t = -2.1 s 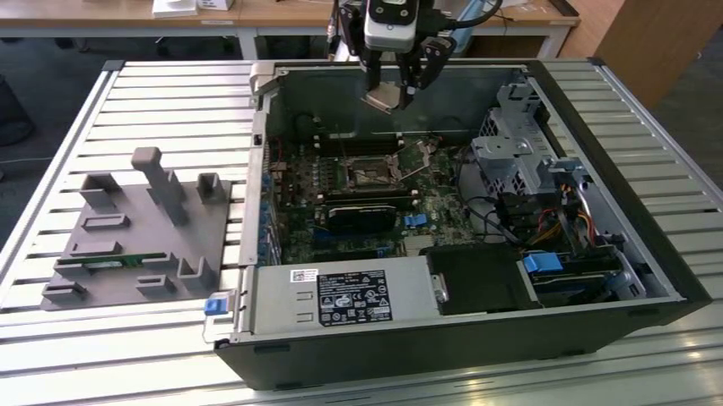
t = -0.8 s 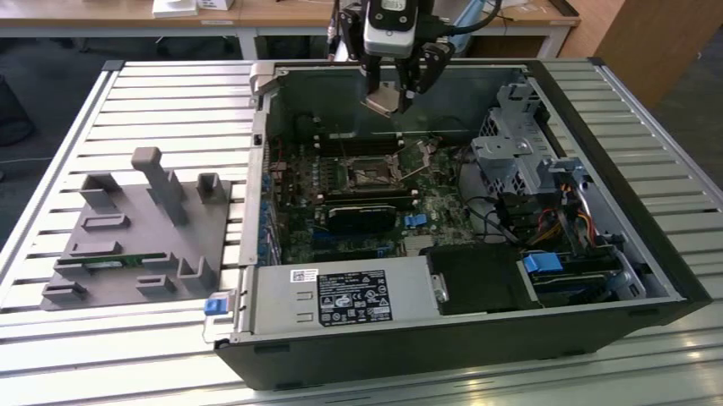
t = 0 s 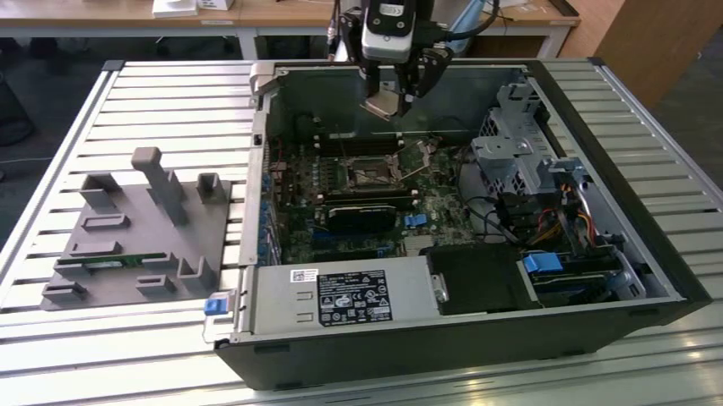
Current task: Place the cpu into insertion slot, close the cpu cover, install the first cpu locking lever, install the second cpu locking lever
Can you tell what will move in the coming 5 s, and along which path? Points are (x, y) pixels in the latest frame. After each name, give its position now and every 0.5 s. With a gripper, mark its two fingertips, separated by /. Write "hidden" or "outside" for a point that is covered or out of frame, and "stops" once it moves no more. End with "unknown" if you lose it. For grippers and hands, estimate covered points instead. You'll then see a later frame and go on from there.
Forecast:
silver CPU chip: (383, 104) (383, 104) (383, 105) (382, 107) (382, 108) (382, 110) (381, 112) (381, 114) stops
gripper: (401, 124)/(374, 109) (400, 125)/(375, 109) (400, 127)/(377, 109) (400, 129)/(379, 110) (399, 131)/(380, 111) (398, 133)/(382, 112) (397, 135)/(383, 114) (396, 137)/(382, 116) stops

